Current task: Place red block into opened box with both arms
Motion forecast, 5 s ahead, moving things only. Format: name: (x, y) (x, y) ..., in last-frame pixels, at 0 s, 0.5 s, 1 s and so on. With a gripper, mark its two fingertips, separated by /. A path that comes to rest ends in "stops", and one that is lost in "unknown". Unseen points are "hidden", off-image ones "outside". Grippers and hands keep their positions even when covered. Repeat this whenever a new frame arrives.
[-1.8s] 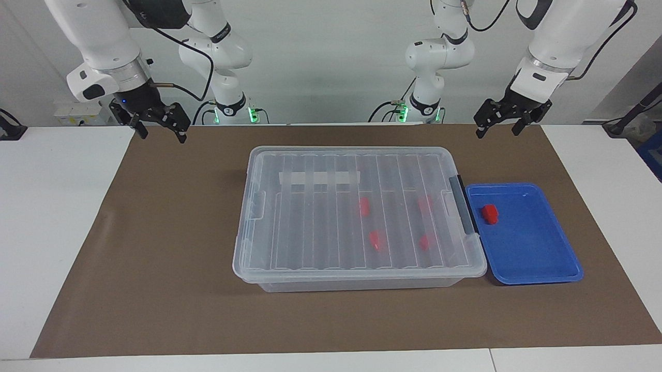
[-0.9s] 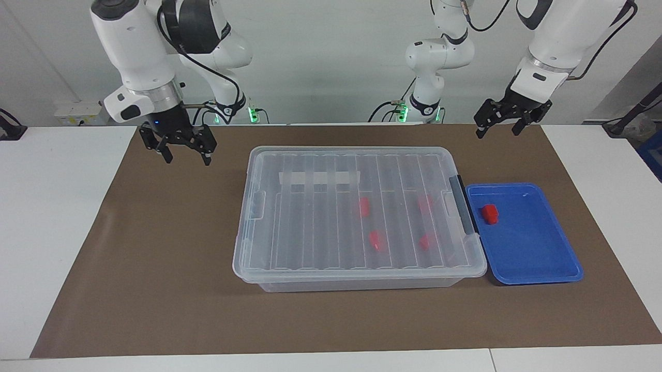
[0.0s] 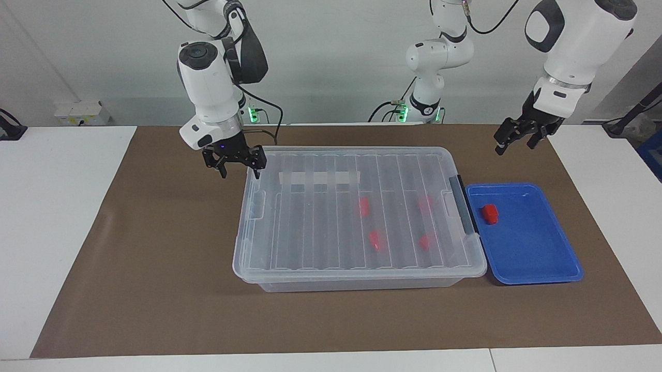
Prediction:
clear plastic lid: (355, 210) (355, 210) (354, 210) (333, 210) (299, 210) (282, 210) (269, 210) (263, 210) stops
red block: (490, 214) (490, 214) (490, 214) (491, 215) (491, 216) (492, 215) (510, 192) (488, 180) (430, 203) (407, 218) (407, 219)
robot's left gripper: (502, 152)/(531, 145) (504, 195)/(531, 189) (494, 212)/(519, 206) (490, 213)/(515, 208) (486, 218)/(510, 213) (485, 218)/(499, 216) (505, 198)/(515, 196) (467, 186)/(474, 180) (405, 214)/(414, 208) (401, 223)/(410, 218) (401, 225)/(409, 221)
robot's right gripper: (225, 176)/(256, 177) (225, 175)/(253, 176) (224, 176)/(252, 177) (202, 180)/(231, 179) (175, 180)/(204, 178) (155, 181)/(185, 176) (144, 180)/(174, 175) (135, 178)/(168, 174) (144, 164)/(180, 163) (154, 149)/(191, 152) (148, 145)/(186, 149)

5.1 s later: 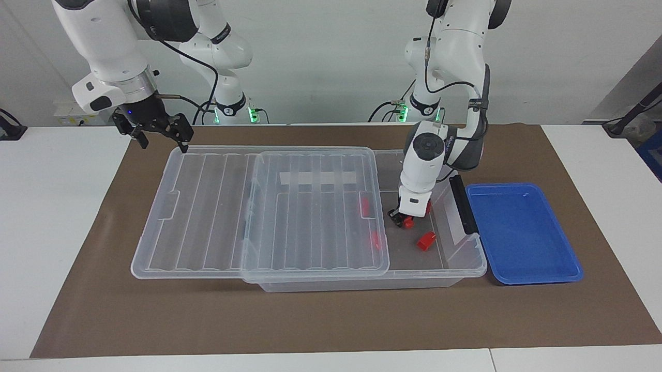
clear plastic lid: (263, 210) (263, 210) (265, 210) (265, 210) (265, 210) (265, 210) (266, 210) (290, 210) (320, 210) (346, 210) (356, 210)
robot's left gripper: (401, 225)/(410, 220) (415, 222)/(437, 207) (470, 173)/(499, 159) (503, 123)/(539, 118) (506, 124)/(543, 123) (501, 122)/(537, 123) (501, 126)/(537, 127) (490, 128)/(527, 130) (482, 128)/(519, 130) (482, 129)/(519, 130) (488, 129)/(524, 130)
robot's right gripper: (147, 145)/(184, 150) (137, 145)/(172, 151) (138, 166)/(148, 168) (139, 187)/(139, 187) (140, 193)/(140, 193) (143, 195)/(144, 195) (156, 198)/(156, 198) (180, 199)/(181, 199) (210, 197)/(210, 197) (235, 199)/(235, 199) (244, 199)/(244, 199)

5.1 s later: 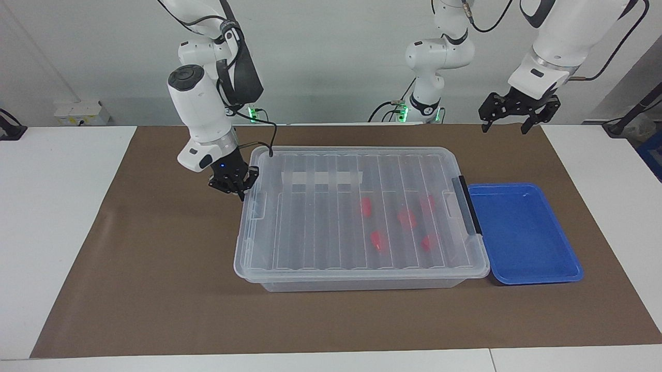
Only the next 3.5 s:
robot's right gripper: (244, 199)/(244, 199) (224, 193)/(225, 193) (173, 181)/(198, 182) (146, 160)/(180, 165) (141, 148)/(176, 154) (143, 143)/(178, 148) (145, 143)/(181, 148) (148, 144)/(184, 148)

